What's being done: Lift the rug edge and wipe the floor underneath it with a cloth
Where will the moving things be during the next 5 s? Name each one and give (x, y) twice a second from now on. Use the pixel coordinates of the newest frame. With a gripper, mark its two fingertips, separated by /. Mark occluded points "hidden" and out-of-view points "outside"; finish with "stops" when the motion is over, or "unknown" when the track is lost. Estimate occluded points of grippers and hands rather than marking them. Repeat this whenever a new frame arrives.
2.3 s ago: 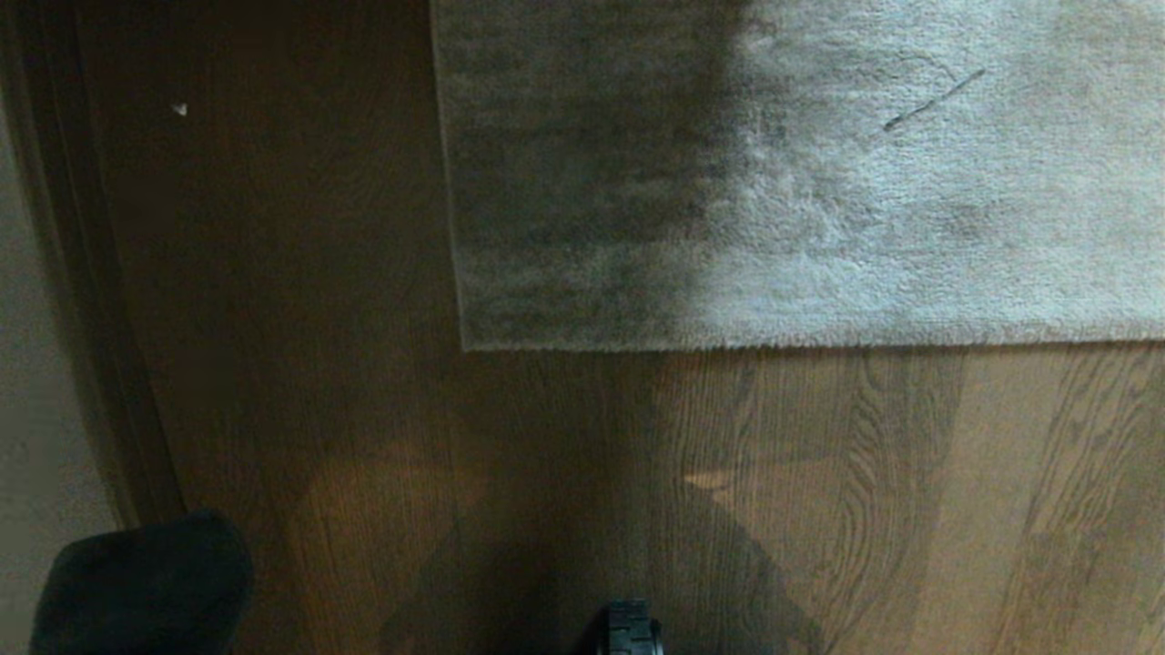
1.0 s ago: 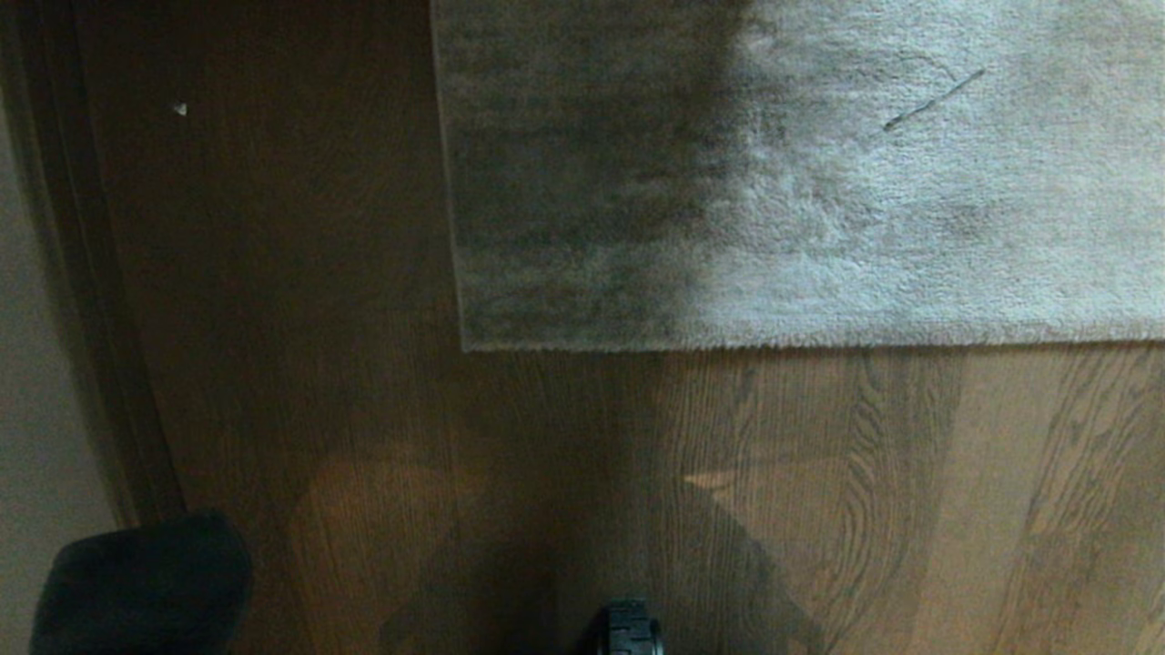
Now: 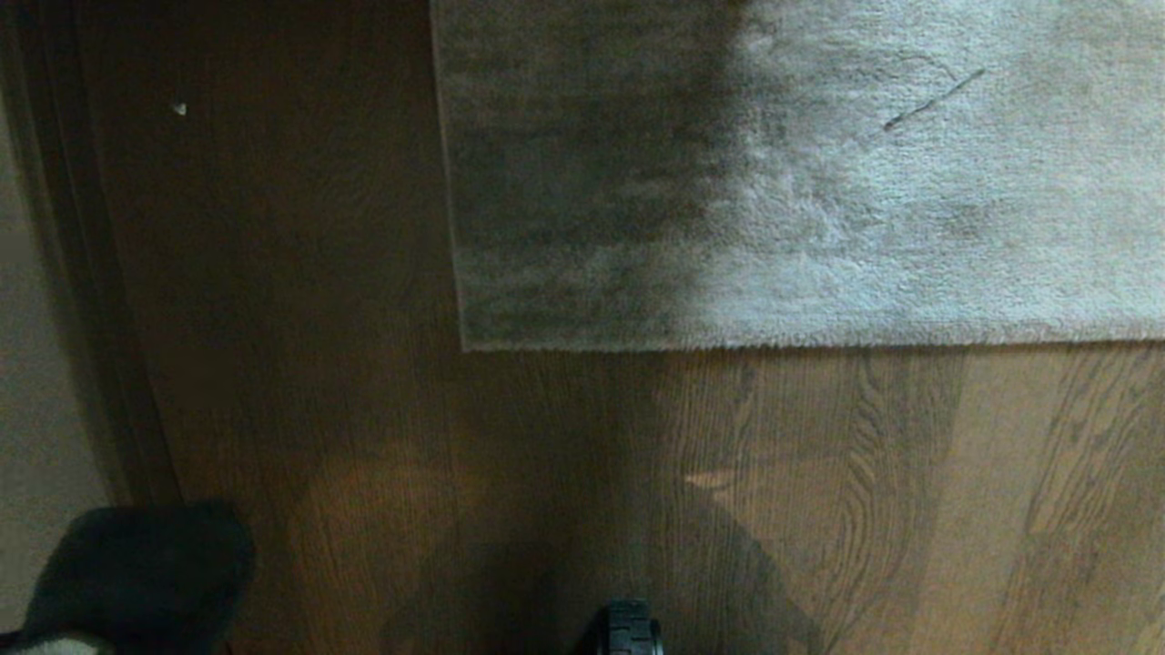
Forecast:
grey and dark green cloth: (131, 593) (174, 555) (216, 517) (240, 466) (251, 421) (255, 416) (255, 412) (255, 401) (259, 388) (270, 370) (278, 364)
robot's left gripper: outside (115, 627)/(123, 627) (183, 524)/(191, 524) (223, 441)/(230, 441) (237, 402)/(243, 401) (239, 402)/(246, 401) (239, 398)/(245, 397) (237, 388)/(243, 387) (233, 382)/(254, 379) (212, 382)/(284, 373) (201, 382)/(292, 370)

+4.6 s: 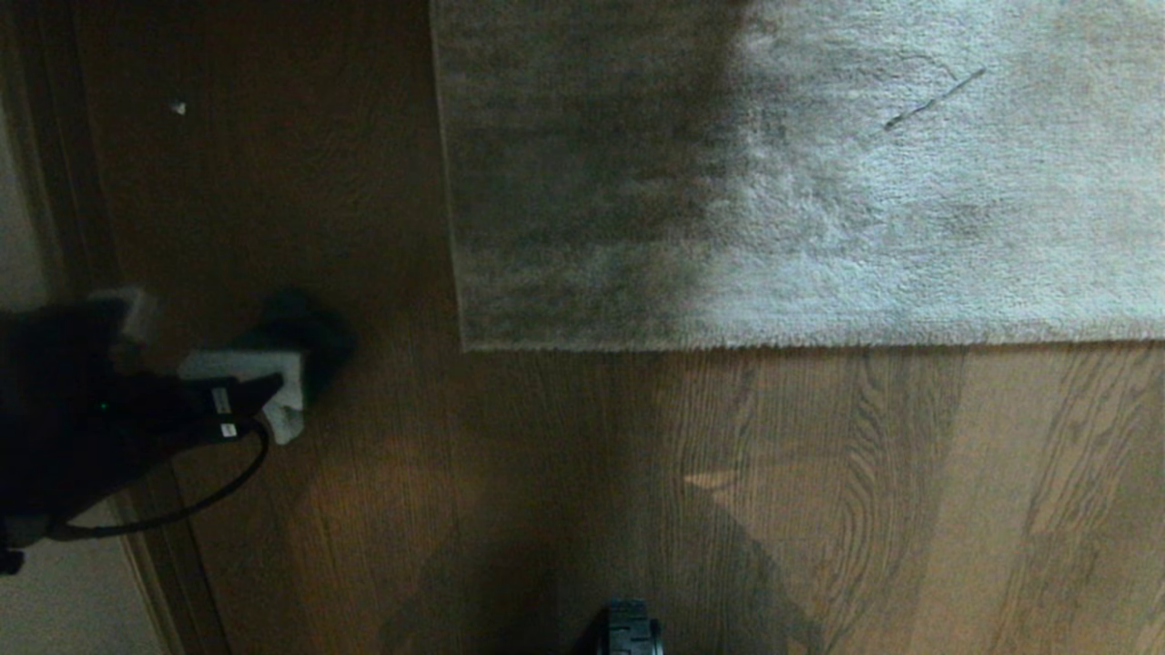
robot's left gripper: (210, 382)/(286, 372) (198, 384)/(291, 373) (175, 418)/(279, 404) (162, 443)/(273, 428) (180, 441)/(257, 433) (225, 465)/(228, 464) (213, 533)/(216, 532) (190, 600)/(192, 600) outside outside outside

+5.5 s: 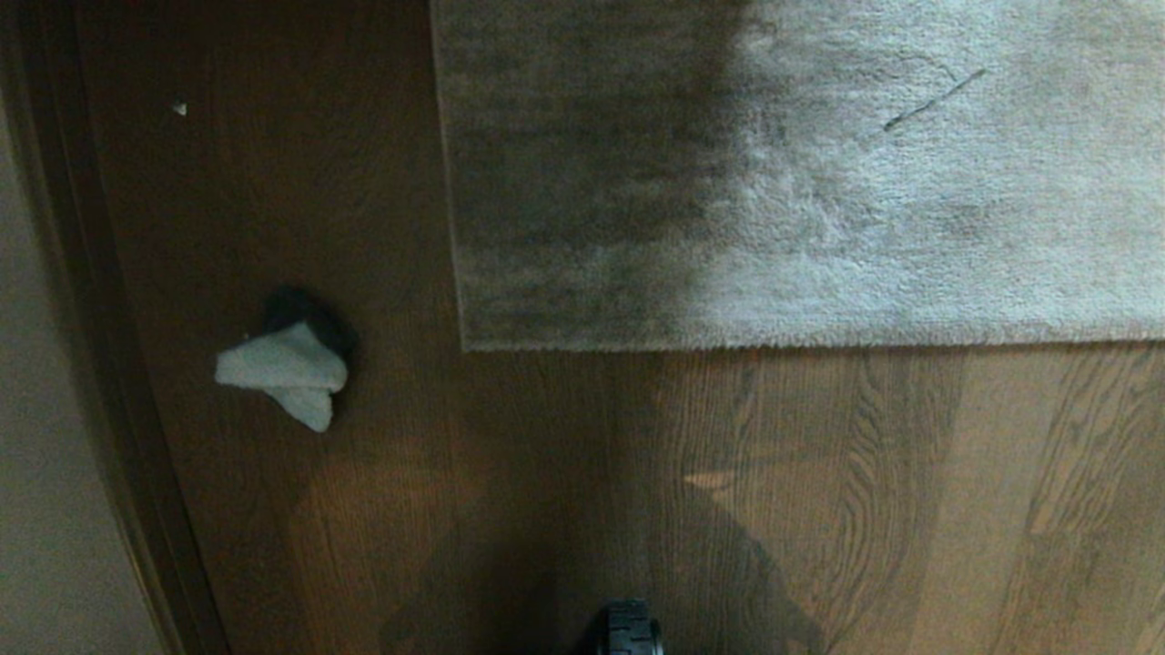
grey and dark green cloth: (293, 360) (293, 360) (293, 360) (293, 360) (293, 360) (293, 360) (296, 361) (317, 374) (338, 392) (360, 410) (377, 430)

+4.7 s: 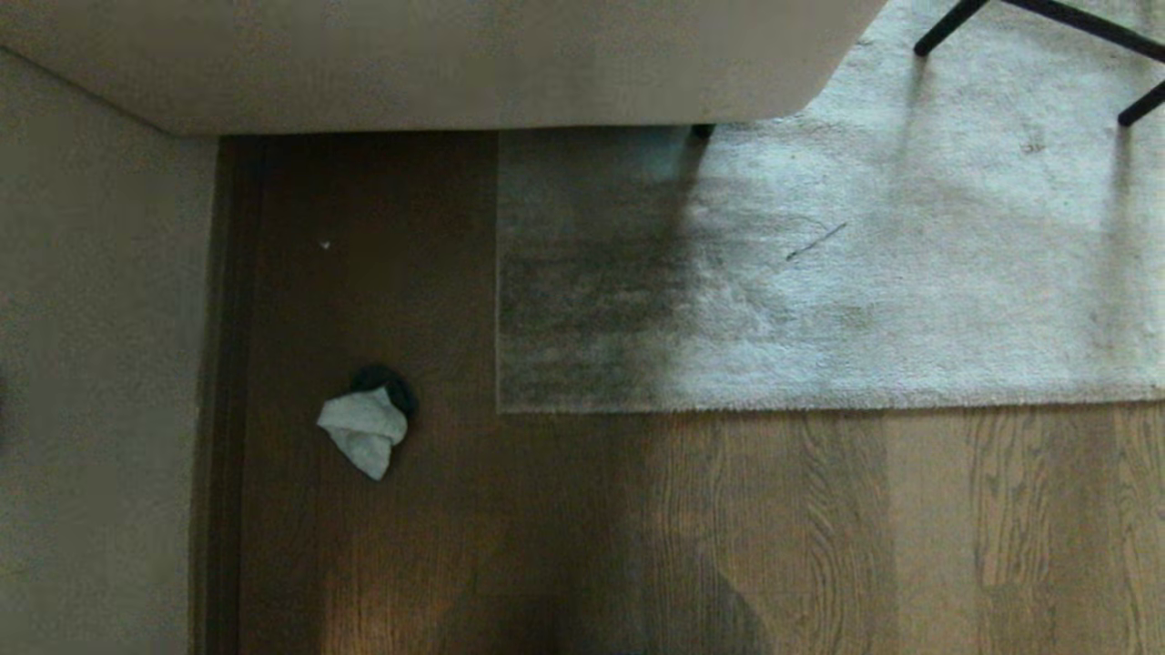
grey and dark green cloth: (370, 418) (382, 440) (393, 462) (402, 484) (408, 508) (413, 533) (416, 559) (419, 585) (417, 601) stops

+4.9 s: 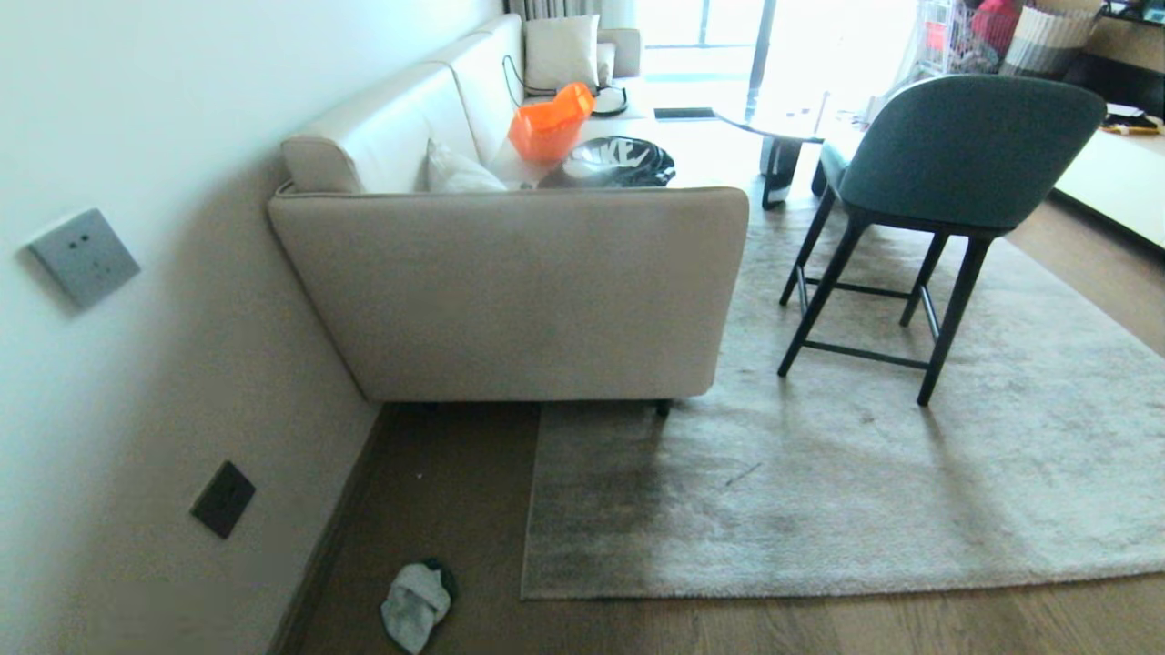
grey and dark green cloth: (417, 604) (417, 604) (419, 606) (421, 609) (424, 611) (434, 621) (442, 630) (450, 637) (456, 641) stops

